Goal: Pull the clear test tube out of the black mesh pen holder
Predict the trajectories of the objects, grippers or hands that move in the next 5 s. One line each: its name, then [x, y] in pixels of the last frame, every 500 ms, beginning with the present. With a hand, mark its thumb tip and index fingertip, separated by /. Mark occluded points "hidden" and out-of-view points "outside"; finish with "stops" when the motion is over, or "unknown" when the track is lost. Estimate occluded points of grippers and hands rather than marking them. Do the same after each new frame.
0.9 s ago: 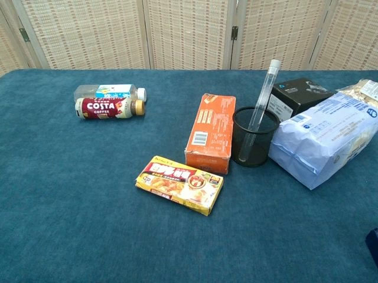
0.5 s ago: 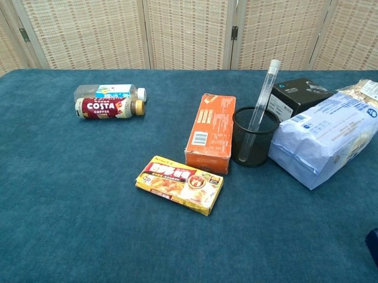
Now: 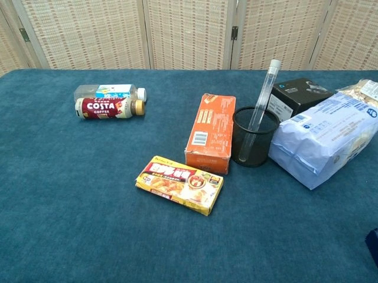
clear test tube with white cap: [259, 111] [259, 111] [259, 111] [259, 111] [253, 109] [242, 116] [242, 118] stops
five-fingered robot hand: outside outside [334, 98]/[317, 63] [280, 86]/[276, 54] [247, 72]/[247, 50] [234, 62]/[219, 35] [247, 78]/[226, 49] [262, 105]/[240, 80] [258, 121]/[240, 101] [249, 124]/[237, 106] [243, 123]/[235, 107]

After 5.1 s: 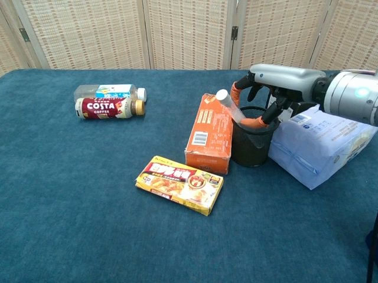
clear test tube with white cap: [240, 119] [241, 104] [280, 58] [325, 38] [327, 41] [331, 37] [325, 45] [329, 42] [326, 40] [303, 46] [269, 62]
five-fingered robot hand: [242, 121]/[234, 107] [243, 106]/[236, 96] [285, 58]/[279, 48] [334, 31]/[326, 20] [330, 47]/[323, 33] [343, 29]/[334, 16] [334, 42]/[326, 29] [336, 41]/[329, 28] [334, 38]/[327, 25] [311, 39]/[307, 27] [273, 59]/[273, 44]

